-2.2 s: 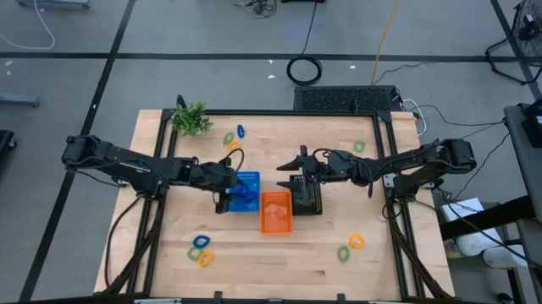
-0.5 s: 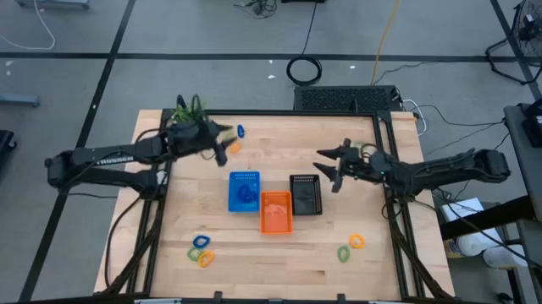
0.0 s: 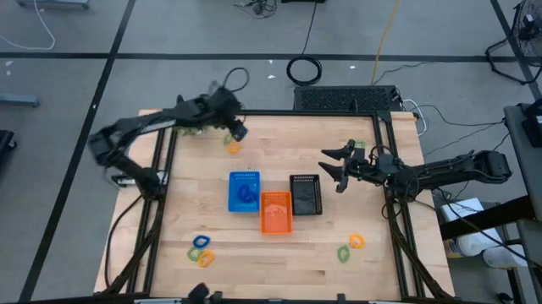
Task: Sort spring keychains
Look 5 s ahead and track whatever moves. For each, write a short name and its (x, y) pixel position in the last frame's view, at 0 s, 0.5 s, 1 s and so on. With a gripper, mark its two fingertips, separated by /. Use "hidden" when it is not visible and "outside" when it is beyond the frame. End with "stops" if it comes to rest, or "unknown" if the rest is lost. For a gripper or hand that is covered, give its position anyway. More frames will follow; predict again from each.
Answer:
blue spring keychain: (240, 131) hidden hidden hidden hidden hidden hidden (249, 126) (245, 134) (233, 150) (210, 161)
robot's left gripper: (236, 119)/(243, 126) (236, 130)/(243, 135) (238, 130)/(244, 135) (239, 131)/(243, 134) (241, 133)/(243, 135) (242, 134)/(243, 135) (242, 134)/(243, 135) (244, 129)/(244, 130) (238, 137)/(238, 138) (228, 157)/(228, 157) (204, 164)/(204, 165)

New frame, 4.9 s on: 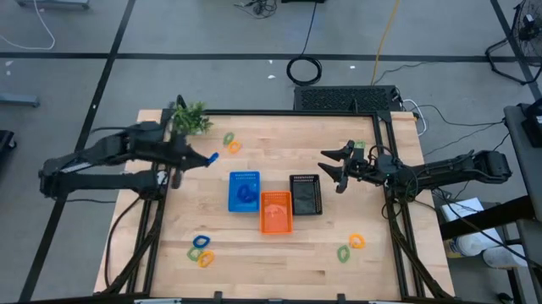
blue spring keychain: (213, 158) (198, 175) (216, 181) (234, 187) (241, 190) stops
robot's left gripper: (209, 162)/(208, 163) (200, 179)/(200, 180) (219, 183)/(219, 184) (235, 186)/(235, 187) (239, 191)/(239, 193) (241, 184)/(241, 186) (241, 184)/(241, 186) (241, 181)/(241, 184) (241, 180)/(241, 183) (241, 181)/(241, 183) (243, 186)/(243, 188)

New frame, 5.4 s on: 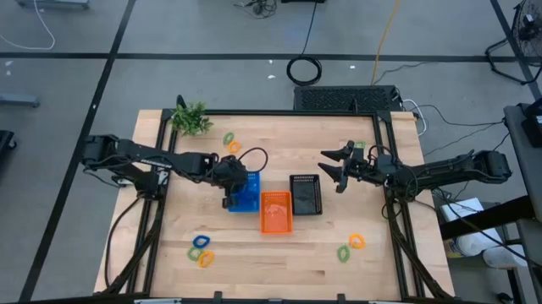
blue spring keychain: (239, 190) (239, 190) (238, 190) (232, 193) (227, 197) (225, 197) (223, 197) (228, 196) (233, 195) (237, 194) (238, 194)
blue plastic basket: (244, 192) (244, 192) (243, 192) (237, 194) (229, 198) (228, 198) (227, 198) (232, 197) (237, 195) (241, 193) (242, 194)
robot's left gripper: (243, 185)/(243, 187) (243, 184)/(243, 187) (241, 182)/(242, 190) (223, 200)/(224, 206) (223, 197)/(224, 205) (194, 188)/(197, 194) (194, 201)/(199, 207) (207, 195)/(211, 201) (213, 185)/(216, 191) (220, 174)/(224, 181) (220, 172)/(224, 178)

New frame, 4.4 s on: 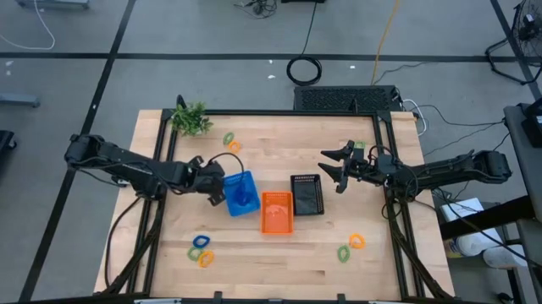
robot's left gripper: (217, 175)/(221, 181) (223, 171)/(227, 178) (216, 175)/(220, 181) (225, 179)/(230, 184) (218, 186)/(222, 192) (202, 225)/(203, 231) (201, 232)/(202, 239) (202, 234)/(202, 242) (202, 230)/(202, 236) (202, 232)/(203, 233) (209, 231)/(209, 231)

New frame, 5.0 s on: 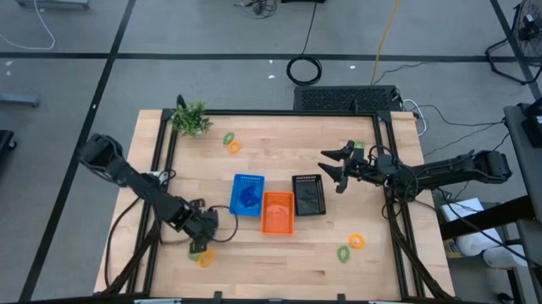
blue spring keychain: hidden hidden (224, 206) (228, 194) (235, 184) (241, 183) (244, 185) (246, 188) (249, 190) stops
robot's left gripper: (209, 231)/(209, 231) (213, 225)/(213, 225) (222, 208)/(222, 208) (229, 188)/(230, 188) (240, 180)/(240, 181) (243, 179)/(243, 181) (244, 179)/(244, 181) (249, 184)/(250, 186) stops

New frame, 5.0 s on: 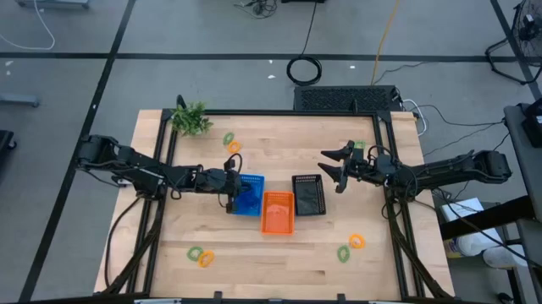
robot's left gripper: (252, 187)/(252, 189) (252, 187)/(252, 189) (252, 187)/(252, 188) (252, 185)/(253, 190) (252, 184)/(253, 191) (253, 185)/(254, 192) (236, 161)/(239, 168) (219, 139)/(226, 144) (225, 135)/(231, 138) (223, 139)/(229, 143) (224, 139)/(229, 142)

